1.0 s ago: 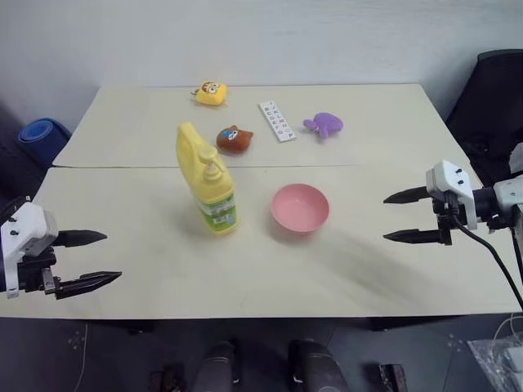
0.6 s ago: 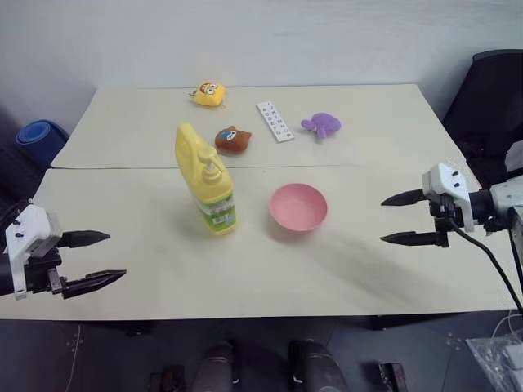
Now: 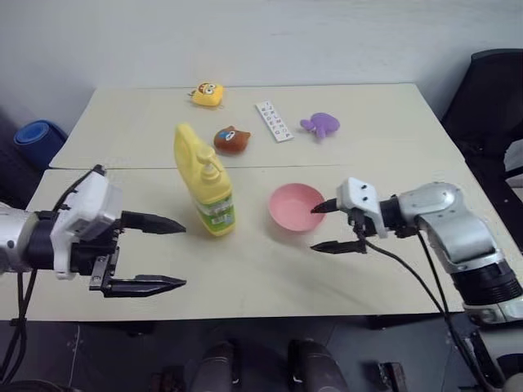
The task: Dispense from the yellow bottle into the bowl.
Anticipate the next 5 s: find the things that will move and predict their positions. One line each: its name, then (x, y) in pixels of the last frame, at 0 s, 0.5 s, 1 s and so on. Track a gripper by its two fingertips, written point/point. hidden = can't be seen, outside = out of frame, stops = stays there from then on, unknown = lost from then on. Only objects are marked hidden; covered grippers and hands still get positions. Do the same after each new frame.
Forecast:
pink bowl: (297, 208) (295, 208) (299, 206) (283, 197) (266, 184) (251, 166) (244, 159) (240, 171) (245, 179) (252, 190) (248, 192)
left gripper: (186, 230)/(187, 282) (198, 225)/(195, 278) (197, 217)/(197, 268) (199, 184)/(200, 215) (202, 146)/(203, 155) (205, 141)/(206, 146) (210, 143)/(211, 147) (213, 139)/(214, 143) (207, 137)/(208, 142) (199, 138)/(200, 142) (199, 143)/(199, 147)
right gripper: (310, 212)/(310, 247) (293, 223)/(293, 240) (293, 224)/(290, 230) (286, 216)/(284, 224) (280, 205)/(280, 214) (266, 188)/(267, 198) (258, 179)/(259, 190) (253, 192)/(255, 204) (259, 201)/(261, 212) (268, 211)/(270, 222) (266, 213)/(269, 225)

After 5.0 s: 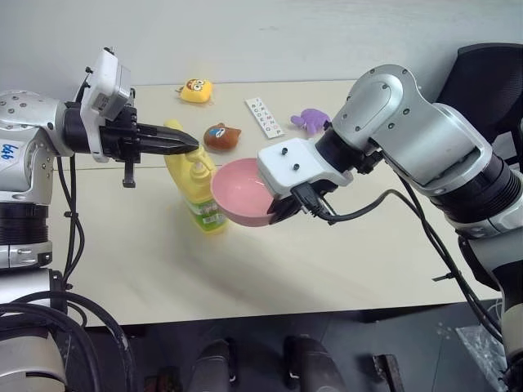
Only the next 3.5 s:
pink bowl: (248, 192) (240, 189) (239, 189) (239, 189) (239, 189) (248, 186) (292, 203) (282, 209)
left gripper: (199, 143)/(199, 147) (207, 145)/(208, 149) (203, 150)/(204, 154) (208, 155)/(208, 159) (208, 156)/(208, 160) (197, 128)/(199, 145) (123, 167)/(123, 218) (104, 215)/(111, 268)
right gripper: (266, 213)/(269, 225) (261, 212)/(264, 224) (261, 212)/(264, 223) (261, 212)/(264, 223) (261, 212)/(264, 223) (269, 208)/(271, 220) (302, 223)/(302, 231) (286, 225)/(288, 236)

